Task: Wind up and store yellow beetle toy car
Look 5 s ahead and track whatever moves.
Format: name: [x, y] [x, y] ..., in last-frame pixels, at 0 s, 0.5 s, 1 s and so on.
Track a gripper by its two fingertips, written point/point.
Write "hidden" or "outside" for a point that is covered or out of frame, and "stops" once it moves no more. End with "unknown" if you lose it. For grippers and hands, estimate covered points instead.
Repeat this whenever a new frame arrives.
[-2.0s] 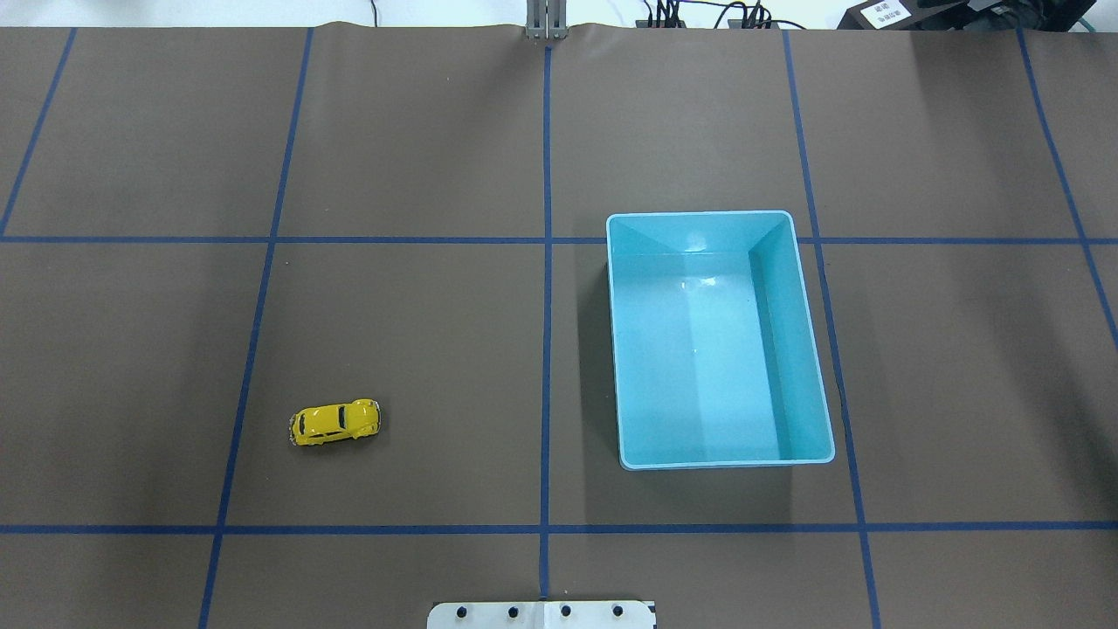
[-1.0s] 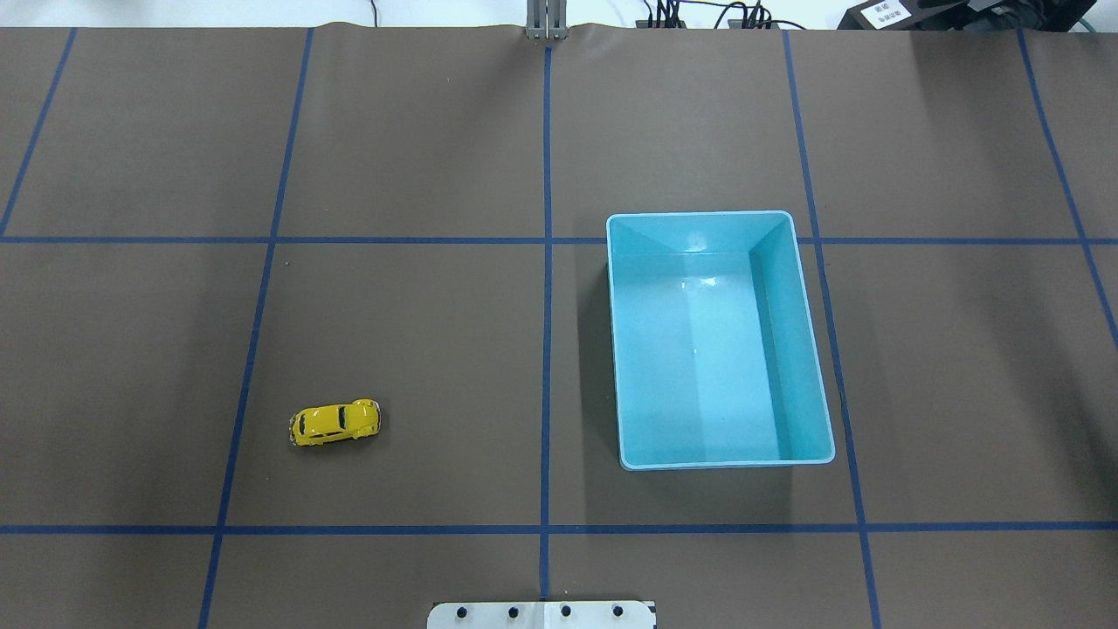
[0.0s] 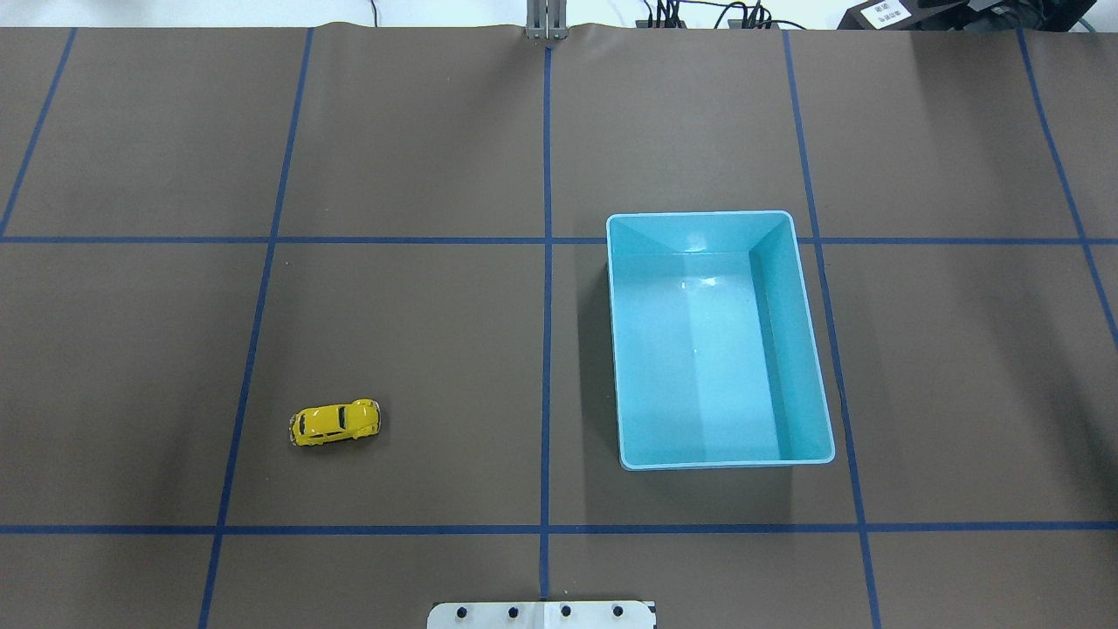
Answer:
robot's left gripper: outside outside outside [11, 157]/[69, 183] [138, 238]/[185, 298] [212, 294]/[232, 373] [253, 320]/[248, 401] [314, 333]/[308, 407] [345, 372]/[346, 442] [352, 389]/[351, 458] [352, 391]/[351, 458]

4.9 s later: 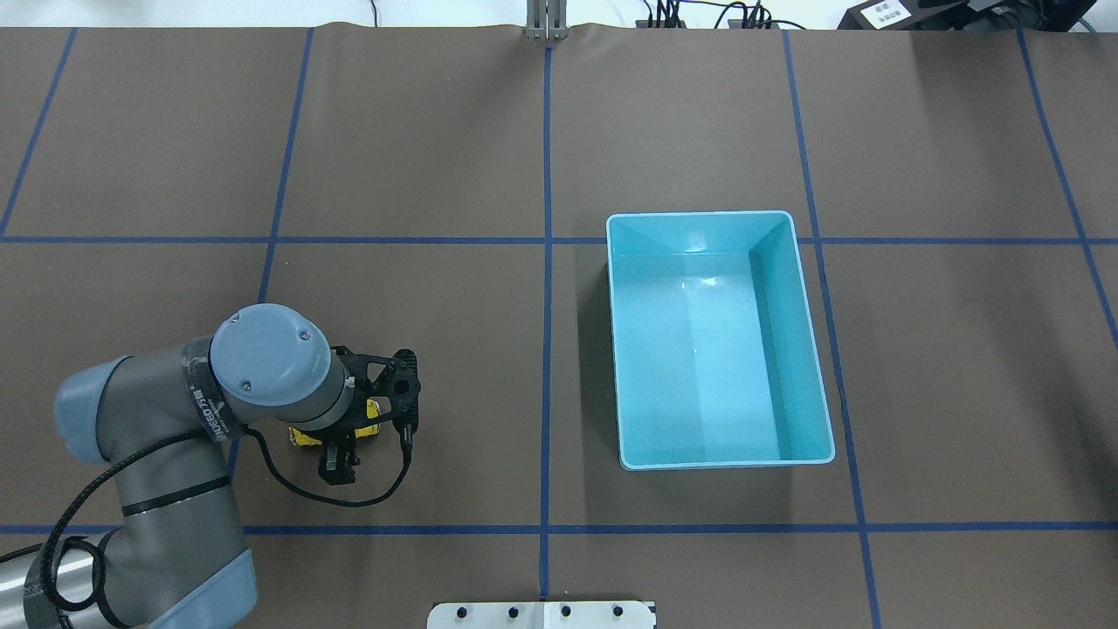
robot's left gripper: [352, 391]/[351, 458] [352, 392]/[351, 458] [356, 390]/[355, 456] [355, 391]/[354, 456] [358, 392]/[357, 453] [358, 398]/[358, 446] [358, 400]/[357, 435] [362, 397]/[362, 433] [370, 393]/[369, 429] [366, 393]/[364, 429] [359, 392]/[358, 428]

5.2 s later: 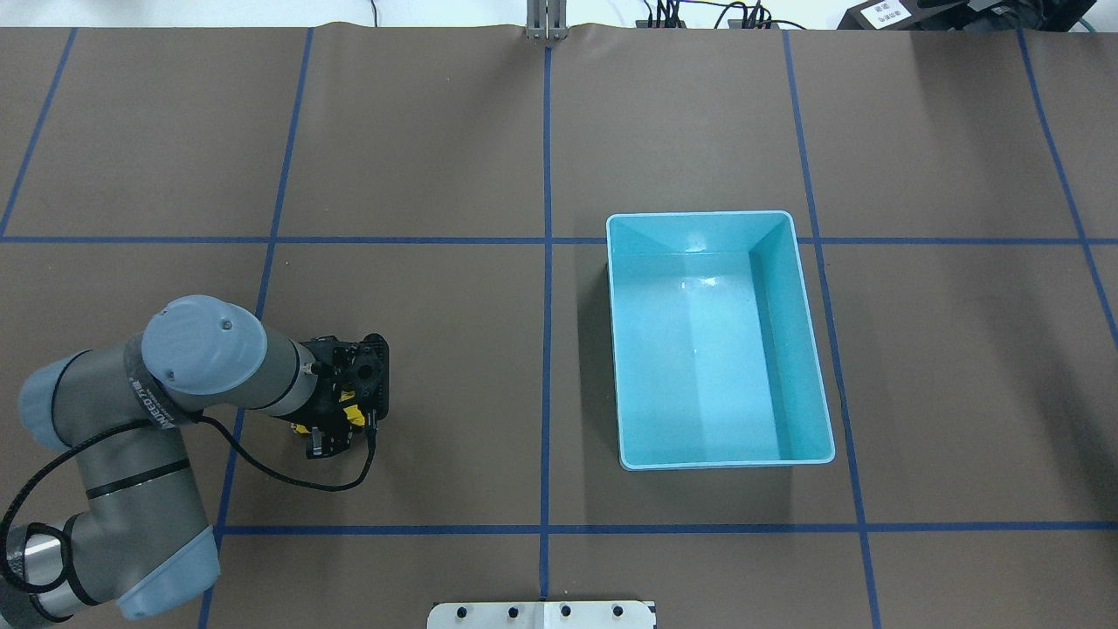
yellow beetle toy car: [328, 414] [312, 417] [295, 419] [278, 422] [258, 424] [239, 427] [221, 432] [212, 436] [217, 438] [299, 429] [461, 404]
robot's left gripper: [355, 391]/[354, 427] [336, 396]/[334, 432] [316, 399]/[314, 435] [302, 401]/[300, 437] [285, 405]/[283, 440] [263, 406]/[260, 442] [246, 412]/[243, 448] [239, 414]/[235, 450] [225, 419]/[222, 455] [218, 404]/[211, 470] [214, 398]/[209, 464]

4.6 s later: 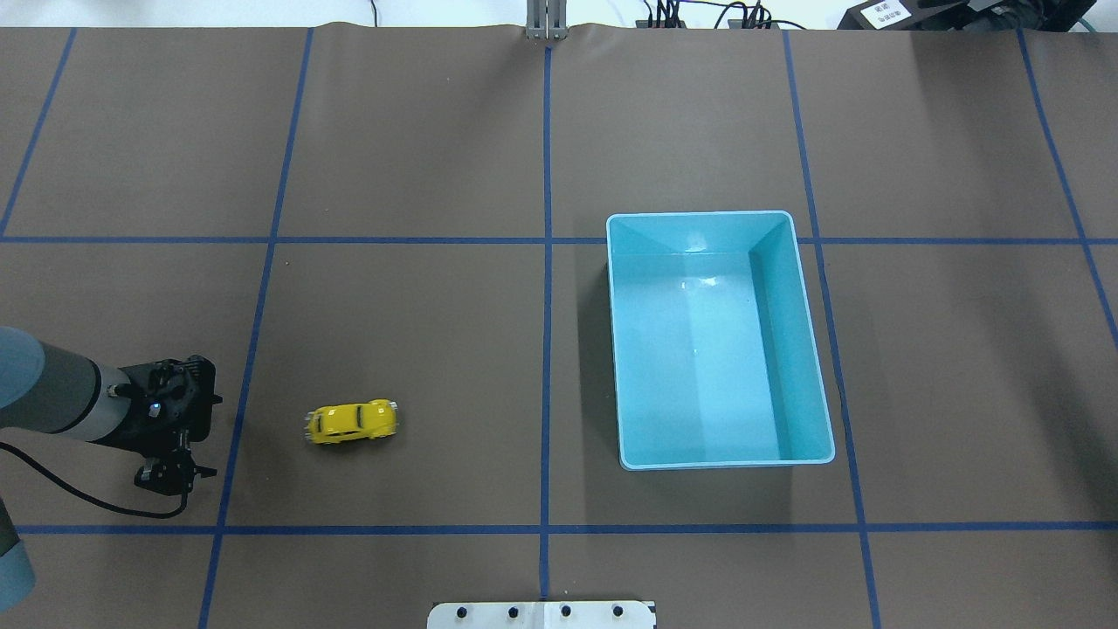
yellow beetle toy car: [351, 421] [500, 398] [554, 390] stops
robot's left gripper: [217, 403]/[211, 469] [213, 396]/[208, 462] [197, 383]/[194, 449] [148, 302]/[161, 364] [56, 227]/[87, 283] outside outside outside outside outside outside
robot's right gripper: outside outside outside outside outside [1066, 229]/outside [914, 260]/[978, 234] [770, 287]/[833, 241] [636, 357]/[688, 298] [549, 385]/[583, 321] [524, 435]/[545, 365]

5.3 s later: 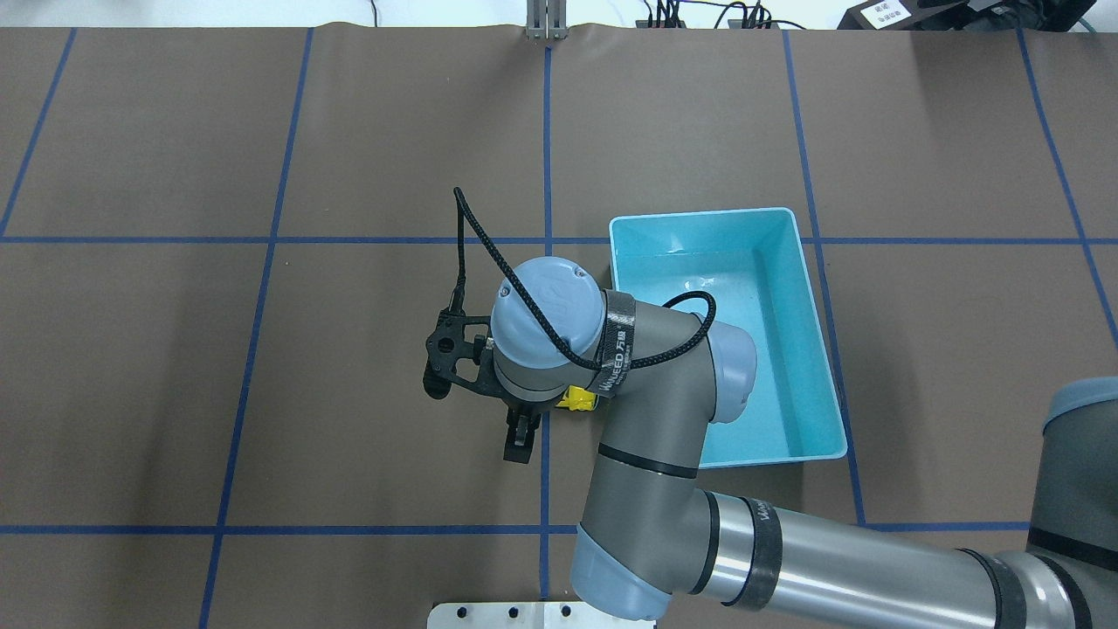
yellow beetle toy car: [554, 390] [554, 390] [554, 390] [554, 390] [552, 386] [559, 381] [606, 370] [711, 356] [709, 362] [705, 370] [702, 375]
robot's right gripper: [520, 438]/[532, 369] [528, 426]/[538, 359] [538, 422]/[547, 356] [543, 414]/[552, 352] [554, 402]/[558, 370] [527, 400]/[532, 365] [606, 387]/[611, 347] [721, 372]/[717, 334] [711, 380]/[705, 348] [709, 389]/[703, 357] [715, 396]/[704, 338]

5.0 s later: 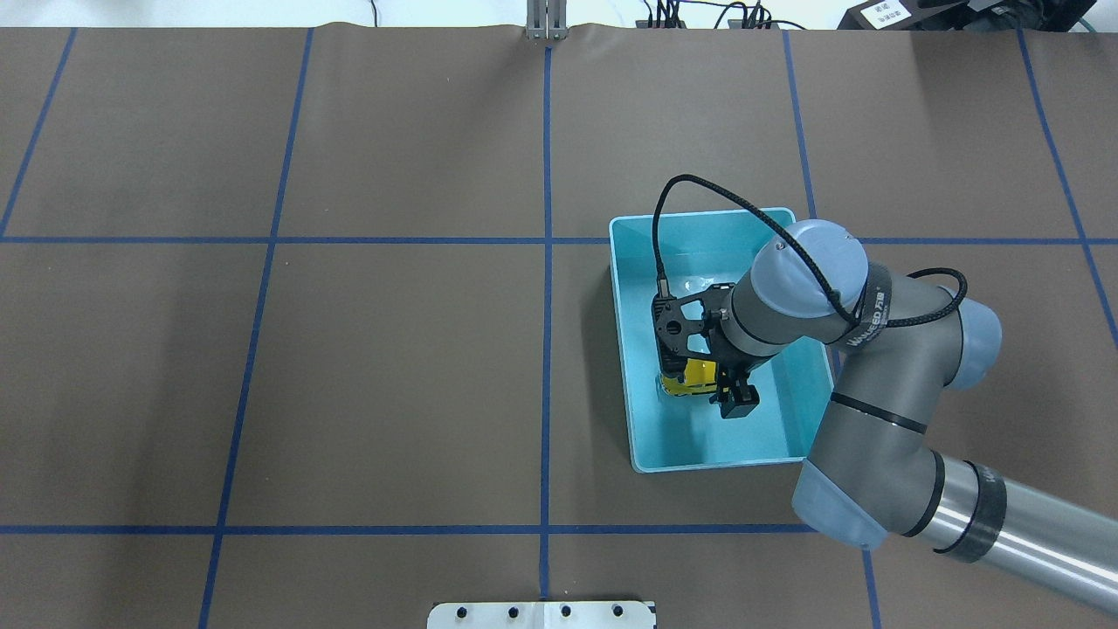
robot's right gripper: [717, 394]/[706, 333] [800, 308]/[800, 239] [947, 220]/[970, 157] outside outside outside outside outside stops

